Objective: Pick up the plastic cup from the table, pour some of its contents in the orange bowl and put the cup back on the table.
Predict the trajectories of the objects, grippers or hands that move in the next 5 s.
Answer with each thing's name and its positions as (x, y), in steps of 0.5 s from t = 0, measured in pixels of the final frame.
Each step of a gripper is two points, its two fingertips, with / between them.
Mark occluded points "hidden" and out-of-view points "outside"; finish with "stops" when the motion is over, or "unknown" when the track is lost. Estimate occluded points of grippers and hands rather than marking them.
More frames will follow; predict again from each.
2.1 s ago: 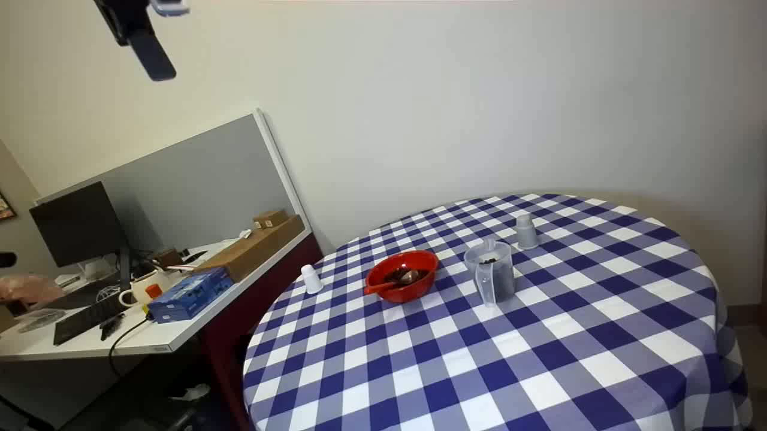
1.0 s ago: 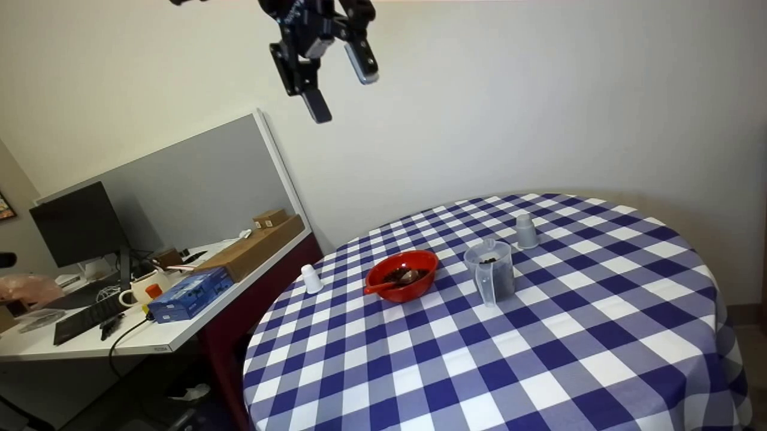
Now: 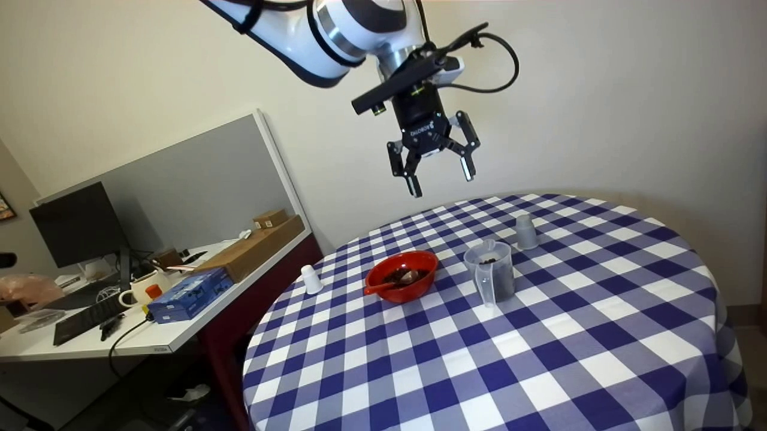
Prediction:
clear plastic measuring cup: (490, 272) (490, 272) (490, 272) (490, 272) (490, 272) (493, 273) (494, 273) (490, 264) (484, 248) (474, 233) (468, 222)
gripper: (471, 182)/(423, 198) (494, 216)/(445, 229) (509, 237)/(458, 247) (510, 255)/(458, 264) (514, 266)/(464, 274) (503, 274)/(481, 278) (500, 274)/(485, 277) (497, 265)/(482, 268) (492, 245)/(479, 250) (482, 224)/(470, 231) (480, 212)/(469, 220)

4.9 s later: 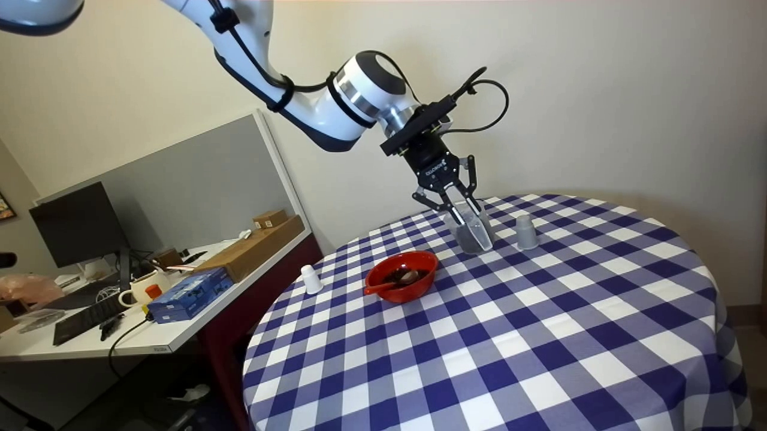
clear plastic measuring cup: (469, 225) (466, 215) (466, 214) (454, 212) (438, 209) (429, 205) (426, 205) (421, 206) (418, 205) stops
gripper: (480, 217)/(468, 225) (476, 200)/(466, 209) (475, 194)/(466, 204) (462, 188)/(455, 198) (441, 187)/(435, 198) (430, 179)/(425, 190) (425, 180)/(422, 191) (412, 179)/(411, 190) (410, 182)/(411, 193) (407, 179)/(408, 189) (402, 175)/(405, 184)

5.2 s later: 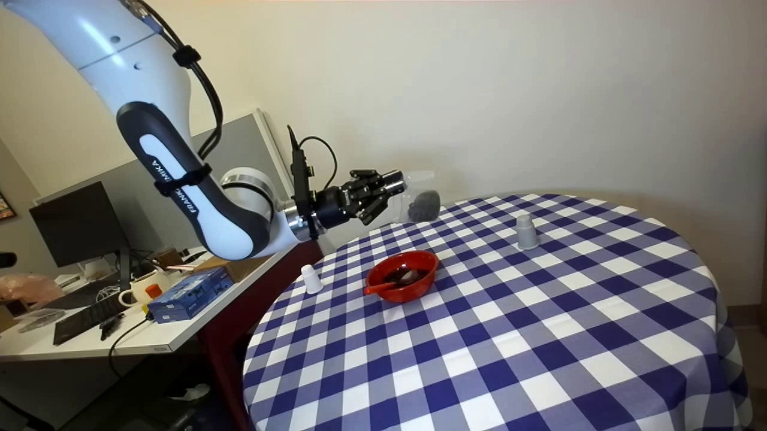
clear plastic measuring cup: (415, 199) (411, 196) (407, 192) (403, 190) (401, 187) (400, 185) (399, 183) (401, 182) (402, 181) (404, 180) (409, 177)
gripper: (401, 175)/(404, 184) (392, 171)/(397, 178) (384, 168)/(390, 175) (381, 168)/(388, 174) (378, 167)/(386, 171) (377, 166)/(385, 170) (375, 165)/(384, 168) (375, 164)/(384, 168) (378, 163)/(387, 167) (380, 161)/(389, 165) (383, 160)/(392, 164)

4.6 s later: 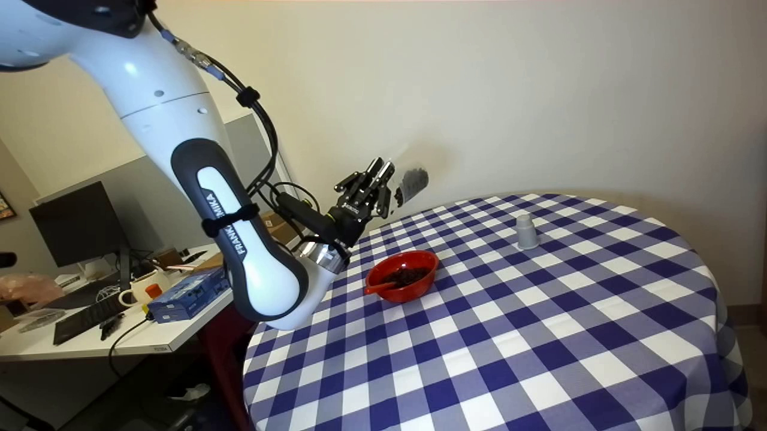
clear plastic measuring cup: (404, 180) (410, 176) (416, 172) (428, 187) (440, 201) (446, 221) (456, 229) (460, 238) (466, 241) (479, 253) (493, 266)
gripper: (380, 161)/(389, 165) (385, 158)/(393, 163) (396, 152)/(403, 159) (413, 154)/(418, 163) (426, 173)/(428, 185) (428, 202)/(424, 215) (435, 215)/(428, 227) (444, 229)/(435, 237) (451, 237)/(441, 241) (470, 256)/(459, 258) (480, 270)/(468, 272)

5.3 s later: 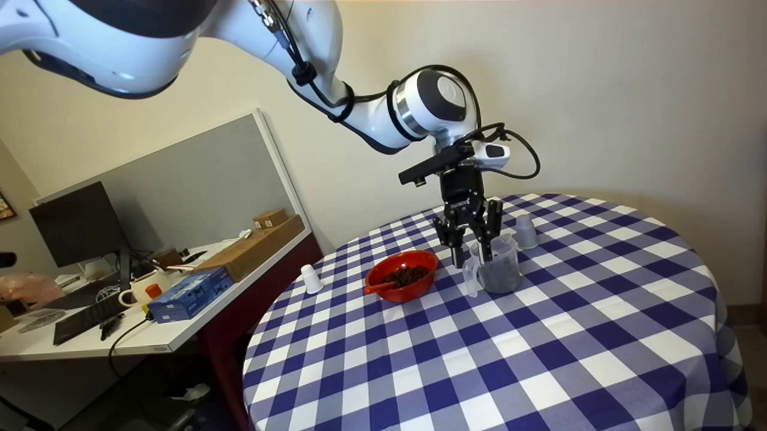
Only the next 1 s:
gripper: (487, 268)/(463, 271) (491, 240)/(451, 249) (448, 190)/(411, 200)

